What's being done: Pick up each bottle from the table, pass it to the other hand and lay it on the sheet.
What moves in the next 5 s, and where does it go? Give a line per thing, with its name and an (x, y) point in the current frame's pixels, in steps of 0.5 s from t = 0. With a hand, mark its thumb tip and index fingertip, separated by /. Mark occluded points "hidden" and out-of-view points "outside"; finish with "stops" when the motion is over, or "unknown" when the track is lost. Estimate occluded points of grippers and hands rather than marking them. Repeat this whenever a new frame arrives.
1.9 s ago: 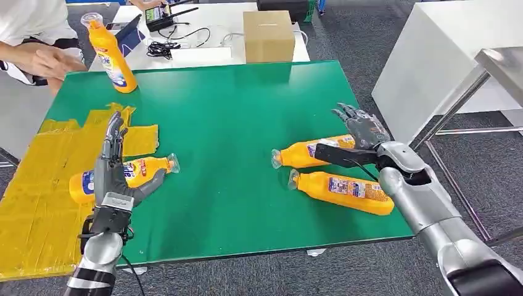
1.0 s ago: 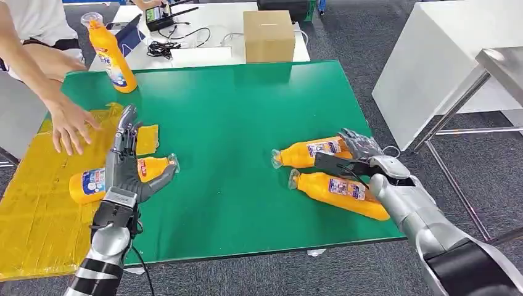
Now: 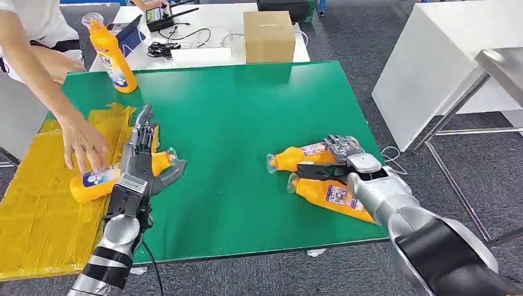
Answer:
orange detergent bottle: (119, 175) (94, 151) (70, 128) (53, 98) (68, 53) stops
orange detergent bottle: (315, 155) (315, 157) (314, 158) (314, 152) (312, 121) (301, 112) (283, 118) (244, 125) (209, 131) (190, 139) (184, 149)
left robot hand: (185, 161)/(149, 104) (187, 161)/(153, 105) (190, 161)/(156, 106) (192, 162)/(159, 108) (191, 167)/(157, 113) (193, 171)/(167, 113) (196, 164)/(176, 101) (198, 163)/(179, 100) (201, 164)/(181, 104) (201, 167)/(182, 109) (200, 174)/(187, 109)
right robot hand: (324, 169)/(324, 140) (324, 170)/(324, 143) (324, 171)/(325, 146) (324, 167)/(327, 143) (321, 146)/(331, 118) (299, 142)/(318, 114) (264, 148)/(299, 132) (232, 156)/(263, 133) (209, 165)/(230, 131) (198, 174)/(213, 136) (196, 183)/(207, 144)
human hand on the left: (110, 152)/(104, 169) (89, 130)/(80, 149) (68, 108)/(55, 128) (55, 86)/(45, 106) (75, 62)/(83, 73) (90, 24)/(101, 33) (98, 20)/(118, 28) (89, 8)/(104, 18) (70, 1)/(77, 6) (62, 7)/(69, 13) (58, 24)/(64, 36)
human hand on the right: (147, 10)/(163, 5) (147, 10)/(164, 5) (148, 11)/(164, 5) (148, 11)/(164, 6) (147, 10)/(163, 5) (147, 10)/(164, 5) (148, 10)/(164, 5) (148, 9)/(164, 5) (139, 13)/(144, 14) (126, 20)/(119, 29) (127, 23)/(124, 34)

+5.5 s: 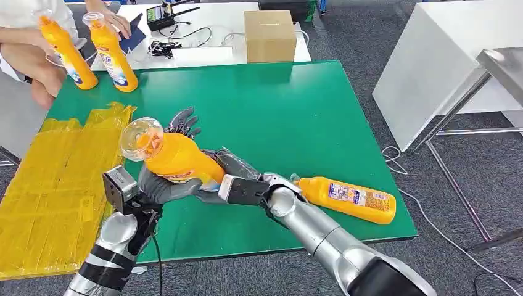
orange detergent bottle: (177, 158) (178, 159) (179, 160) (168, 152) (148, 136) (129, 116) (111, 117) (94, 145) (83, 168) (86, 183) (98, 195)
left robot hand: (199, 182)/(193, 109) (199, 182)/(190, 121) (199, 182)/(187, 133) (188, 169)/(163, 125) (169, 150)/(132, 106) (149, 136)/(132, 93) (128, 134)/(129, 96) (106, 158)/(113, 120) (95, 179)/(100, 140) (99, 194)/(105, 156) (113, 208)/(121, 170)
right robot hand: (195, 191)/(201, 151) (196, 192)/(202, 152) (198, 193)/(204, 153) (203, 192)/(209, 140) (217, 185)/(229, 119) (243, 173)/(273, 105) (250, 175)/(280, 105) (253, 178)/(281, 109) (251, 178)/(276, 111) (244, 178)/(268, 111) (237, 179)/(259, 113)
human hand on the left: (54, 42)/(60, 59) (65, 43)/(73, 54) (76, 44)/(86, 50) (79, 44)/(89, 49) (78, 45)/(88, 53) (80, 46)/(91, 59) (84, 45)/(95, 59) (90, 45)/(101, 58) (92, 47)/(105, 64) stops
human hand on the right: (129, 26)/(128, 38) (126, 17)/(123, 27) (124, 8)/(117, 15) (125, 11)/(115, 20) (129, 20)/(117, 34) stops

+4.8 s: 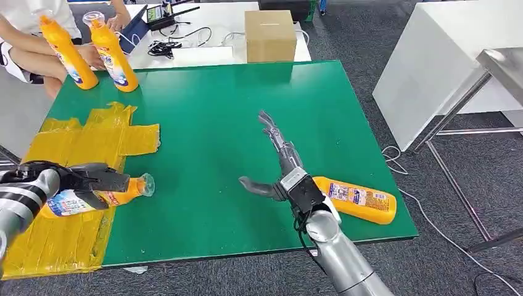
orange detergent bottle: (92, 195) (105, 195) (111, 194) (110, 187) (109, 181) stops
orange detergent bottle: (346, 198) (346, 198) (346, 198) (346, 198) (346, 198) (346, 198) (346, 198) (346, 198) (346, 198) (343, 196) (334, 188)
left robot hand: (106, 207)/(113, 169) (122, 209)/(132, 171) (128, 207)/(141, 168) (140, 188)/(149, 143) (151, 169)/(158, 117) (155, 166)/(152, 112) (154, 172)/(136, 121) (153, 179)/(121, 129) (160, 182)/(131, 133) (167, 181)/(142, 135) (173, 182)/(150, 136)
right robot hand: (239, 178)/(261, 112) (234, 180)/(255, 113) (233, 181)/(254, 114) (236, 181)/(257, 117) (238, 182)/(260, 120) (264, 191)/(281, 135) (306, 206)/(314, 158) (347, 221)/(346, 181) (353, 221)/(358, 184) (342, 214)/(350, 177) (331, 205)/(339, 169)
human hand on the left: (92, 47)/(105, 65) (92, 49)/(106, 66) (90, 49)/(98, 64) (90, 50)/(100, 63) (90, 50)/(101, 63) (74, 52)/(83, 65) (47, 55)/(51, 68) (20, 57)/(20, 72) (43, 78)/(46, 87) (29, 87)/(34, 99) outside
human hand on the right: (128, 20)/(116, 34) (130, 21)/(118, 34) (131, 21)/(119, 34) (130, 21)/(118, 34) (129, 21)/(117, 34) (127, 21)/(117, 34) (124, 20)/(117, 34) (122, 20)/(117, 34) (117, 23)/(114, 35) (116, 28)/(113, 39) outside

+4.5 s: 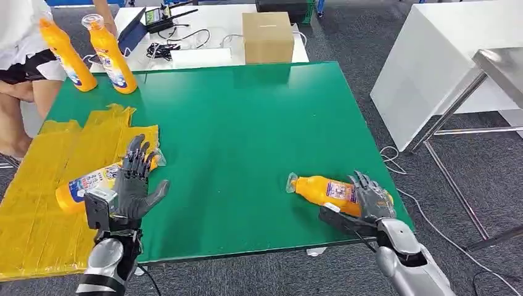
orange detergent bottle: (343, 196) (334, 188) (324, 179) (315, 170) (306, 144) (290, 133) (231, 143) (194, 157) (183, 162) (177, 162) (176, 176)
left robot hand: (167, 181)/(142, 135) (173, 182)/(150, 136) (179, 182)/(157, 137) (185, 183)/(164, 138) (199, 187)/(184, 137) (206, 187)/(192, 135) (204, 180)/(190, 132) (198, 185)/(187, 129) (194, 188)/(182, 130) (185, 188)/(168, 125) (177, 181)/(157, 113)
right robot hand: (342, 214)/(350, 177) (331, 205)/(339, 169) (320, 196)/(327, 161) (309, 187)/(316, 154) (294, 160)/(317, 132) (277, 149)/(305, 123) (227, 167)/(244, 130) (200, 187)/(203, 142) (193, 192)/(192, 145) (186, 194)/(189, 148) (182, 205)/(186, 161)
human hand on the left: (29, 87)/(34, 99) outside outside outside (37, 131)/(29, 145) (36, 122)/(28, 138) (22, 94)/(25, 107) (22, 94)/(28, 108) (27, 84)/(33, 96) (20, 84)/(29, 96) (92, 116)/(88, 129)
human hand on the right: (116, 28)/(113, 39) outside outside outside outside outside (57, 52)/(54, 68) (56, 59)/(51, 74) (50, 57)/(42, 73) (54, 55)/(48, 71) (54, 51)/(53, 67)

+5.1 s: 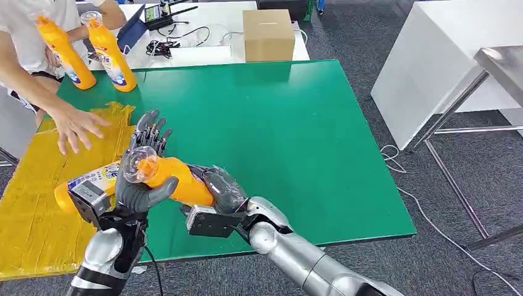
orange detergent bottle: (107, 181) (107, 181) (98, 142) (88, 73) (91, 67) stops
orange detergent bottle: (176, 180) (209, 158) (212, 154) (208, 155) (194, 162) (197, 162) (200, 164) (200, 164) (199, 163) stops
left robot hand: (176, 179)/(155, 110) (181, 177)/(163, 109) (186, 179)/(168, 112) (187, 178)/(170, 111) (185, 175)/(171, 106) (189, 173)/(173, 105) (193, 174)/(181, 108) (195, 177)/(184, 113) (196, 181)/(184, 121) (196, 184)/(184, 128) (191, 184)/(180, 128)
right robot hand: (181, 208)/(186, 164) (208, 181)/(219, 142) (210, 177)/(224, 140) (207, 178)/(220, 140) (194, 188)/(207, 147) (195, 189)/(211, 150) (200, 191)/(215, 150) (201, 191)/(214, 149) (201, 189)/(210, 146) stops
human hand on the left: (110, 123)/(103, 137) (116, 147)/(109, 160) (102, 132)/(106, 148) (83, 81)/(106, 96) (73, 74)/(93, 89) (39, 71)/(45, 85) (57, 68)/(67, 77) (64, 66)/(75, 74) stops

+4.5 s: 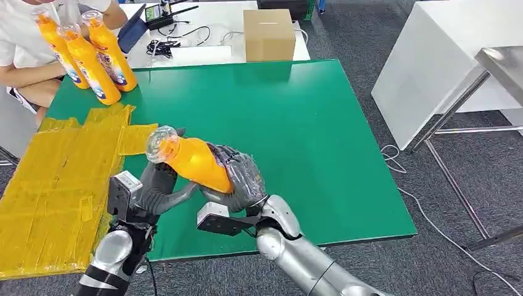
orange detergent bottle: (197, 163) (195, 164) (194, 165) (192, 167) (182, 165) (178, 163) (175, 168) (177, 171) (177, 170) (172, 169) (168, 169)
left robot hand: (196, 184)/(184, 128) (191, 184)/(180, 128) (186, 184)/(176, 127) (181, 184)/(172, 126) (177, 185)/(169, 121) (179, 185)/(167, 121) (179, 185)/(162, 121) (182, 185)/(164, 122) (183, 183)/(165, 121) (182, 180)/(162, 119) (180, 178)/(160, 117)
right robot hand: (200, 188)/(207, 143) (198, 191)/(207, 147) (195, 194)/(208, 151) (193, 196)/(208, 155) (184, 194)/(197, 150) (182, 192)/(193, 148) (179, 193)/(183, 148) (181, 194)/(180, 149) stops

